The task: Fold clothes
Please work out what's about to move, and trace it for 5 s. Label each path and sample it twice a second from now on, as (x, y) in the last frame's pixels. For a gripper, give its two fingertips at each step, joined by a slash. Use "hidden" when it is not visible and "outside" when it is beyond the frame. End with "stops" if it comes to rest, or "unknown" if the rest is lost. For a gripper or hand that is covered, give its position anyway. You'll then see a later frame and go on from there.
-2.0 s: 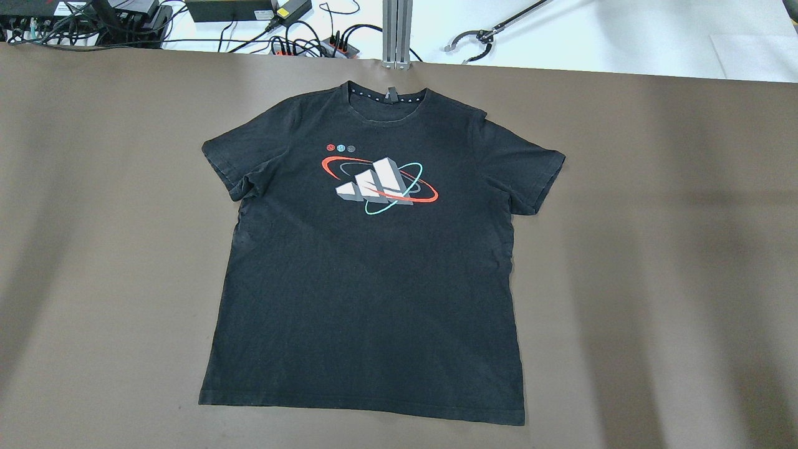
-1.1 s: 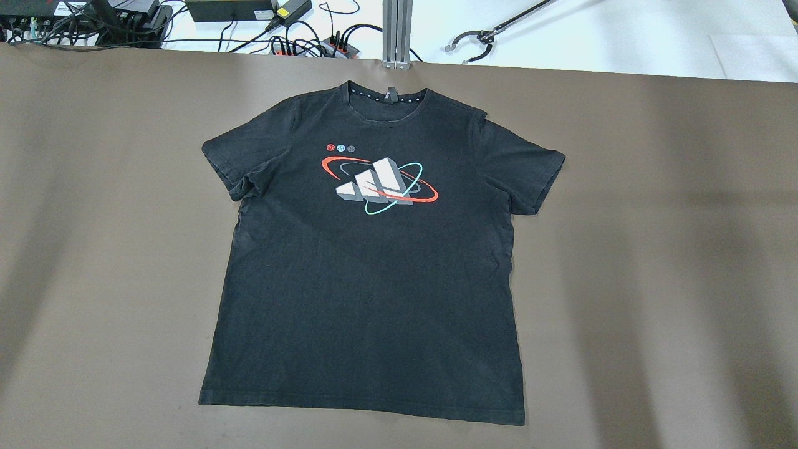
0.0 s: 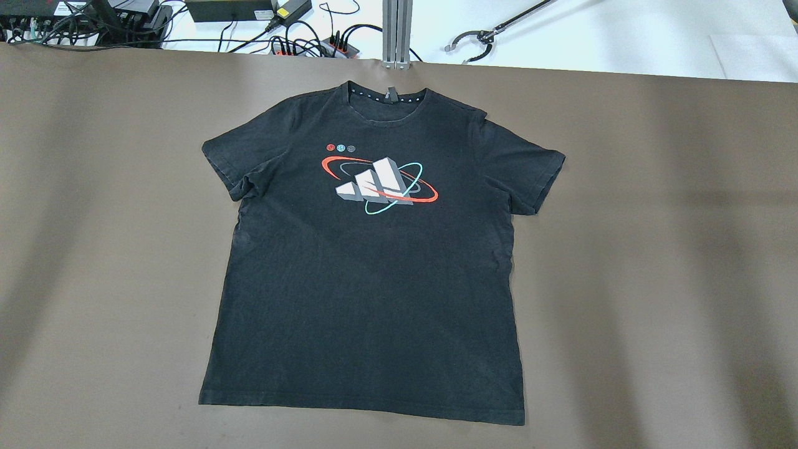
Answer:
robot's left gripper: outside outside outside (5, 54)/(50, 78) (109, 99)/(147, 114) (176, 132)/(210, 144) (188, 139)/(216, 149) (198, 145)/(216, 152) (211, 148)/(212, 148) (224, 139)/(224, 139) (273, 114)/(274, 113)
robot's right gripper: outside outside outside outside (694, 169)/(739, 168) (652, 176)/(695, 174) (646, 180)/(688, 178) (643, 182)/(685, 179) stops

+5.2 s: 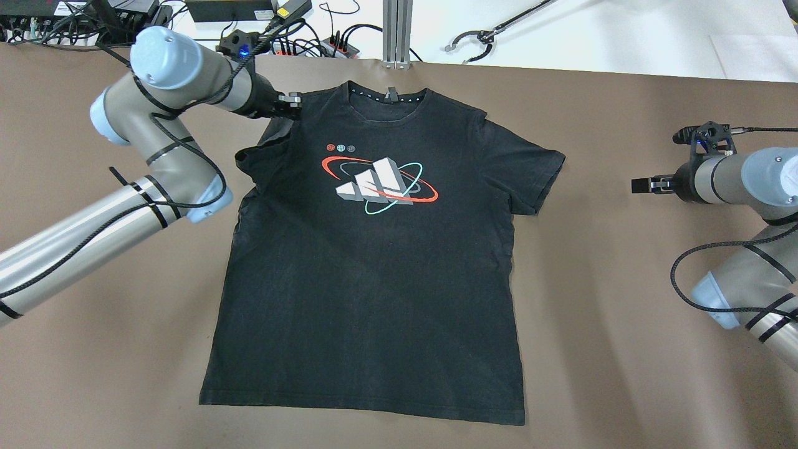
robot's left gripper: (300, 116)/(301, 116) (352, 158)/(353, 158) (351, 151)/(373, 149) (349, 145)/(387, 140) (349, 149)/(387, 145) (349, 151)/(387, 147) (348, 152)/(385, 148) (348, 152)/(385, 148) (347, 149)/(385, 146) (317, 136)/(355, 134) (297, 134)/(334, 134)
robot's right gripper: (638, 185)/(679, 183) (637, 187)/(678, 184) (634, 187)/(676, 185) (607, 167)/(646, 168) (563, 151)/(599, 156) (543, 154)/(576, 158) (544, 155)/(575, 161) (550, 152)/(560, 155) (543, 142)/(544, 142) (507, 115)/(508, 116) (429, 135)/(430, 136)

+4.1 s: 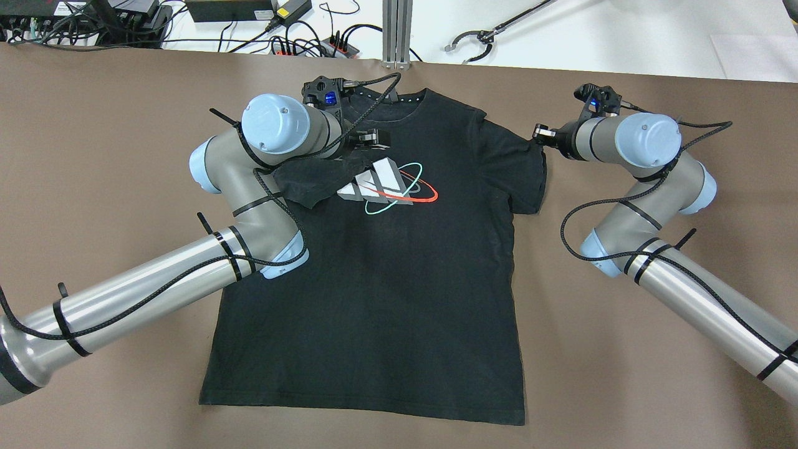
robot's left gripper: (346, 147)/(384, 144) (312, 135)/(349, 134) (296, 134)/(333, 134) (295, 135)/(331, 135) (295, 134)/(332, 134) (297, 132)/(334, 132) (299, 142)/(336, 138) (262, 215)/(297, 203) (223, 307)/(256, 291) (184, 357)/(218, 345) (177, 402)/(212, 391)
robot's right gripper: (540, 138)/(540, 139) (494, 114)/(495, 114) (421, 142)/(422, 143) (406, 157)/(407, 158) (387, 151)/(418, 164) (382, 160)/(423, 170) (415, 180)/(457, 192) (452, 230)/(492, 250) (472, 291)/(509, 320) (477, 356)/(513, 387) (479, 373)/(515, 403)

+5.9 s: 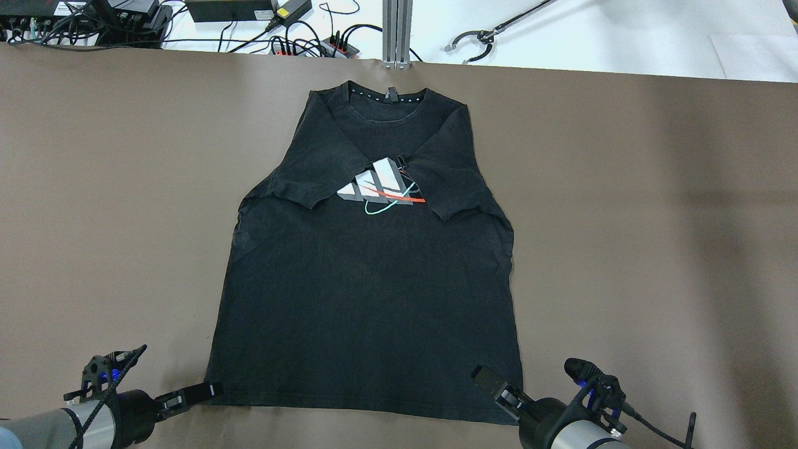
robot's left gripper: (195, 399)/(222, 387) (204, 396)/(220, 389) (203, 395)/(219, 389) (207, 392)/(210, 391) stops
robot's right gripper: (478, 372)/(514, 402) (480, 372)/(516, 402) (480, 372)/(516, 402) (480, 372)/(517, 402) (507, 377)/(543, 404) (516, 385)/(548, 408) (512, 402)/(531, 415) (515, 406)/(527, 415) (515, 406)/(534, 418) (516, 411)/(527, 418) (516, 415)/(518, 415)

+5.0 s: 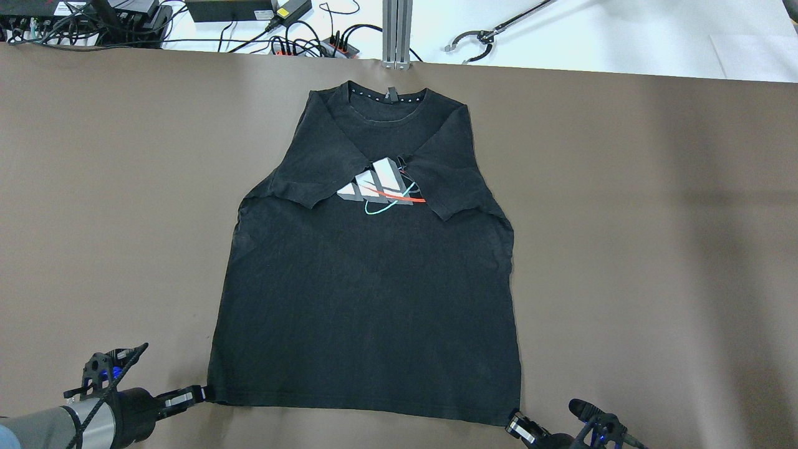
black printed T-shirt: (374, 262) (376, 249) (378, 235) (380, 253) (380, 283) (380, 313) (379, 320) (377, 302) (375, 295) (372, 287) (370, 286)
robot's left gripper: (213, 391)/(214, 390) (228, 360)/(230, 360) (267, 274)/(268, 274) (237, 309)/(239, 309) outside (212, 377)/(213, 377) (220, 270)/(222, 269) (218, 224)/(220, 224) (241, 191)/(243, 191) (245, 183)/(246, 183) (248, 184)/(250, 184)
robot's right gripper: (516, 414)/(517, 415) (511, 373)/(512, 374) (520, 295)/(521, 296) (521, 363)/(523, 364) outside outside (564, 343)/(566, 344) (556, 285)/(557, 286) (547, 254)/(548, 254) (535, 242)/(537, 242) (528, 237)/(538, 241)

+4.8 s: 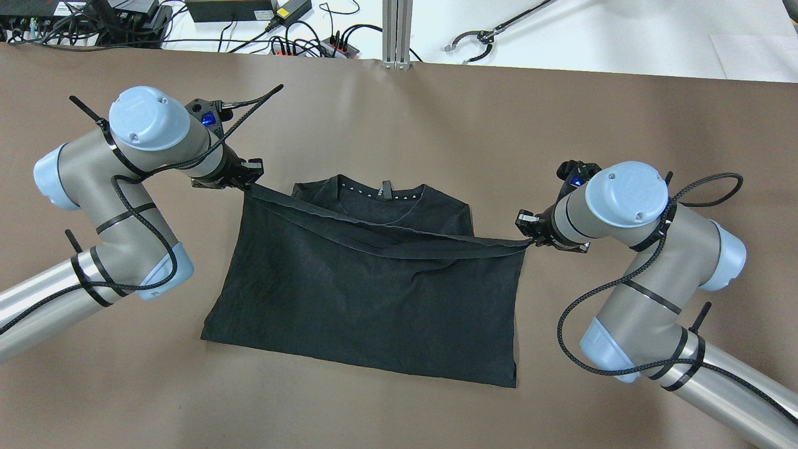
black printed T-shirt: (370, 286) (370, 286) (370, 286) (370, 286) (370, 286) (370, 286) (368, 287) (370, 281) (371, 256) (367, 224) (364, 214)
robot's left gripper: (247, 186)/(248, 186) (237, 181)/(260, 179) (198, 214)/(237, 214) (193, 269)/(229, 270) (207, 310)/(241, 314) (213, 324)/(242, 328) (224, 330)/(227, 331) (214, 305)/(216, 305) (256, 203)/(258, 203) (287, 129)/(289, 130) (283, 102)/(291, 104)
robot's right gripper: (534, 240)/(537, 241) (510, 226)/(541, 237) (504, 223)/(547, 236) (507, 224)/(550, 235) (507, 223)/(551, 234) (507, 224)/(551, 235) (507, 224)/(551, 235) stops

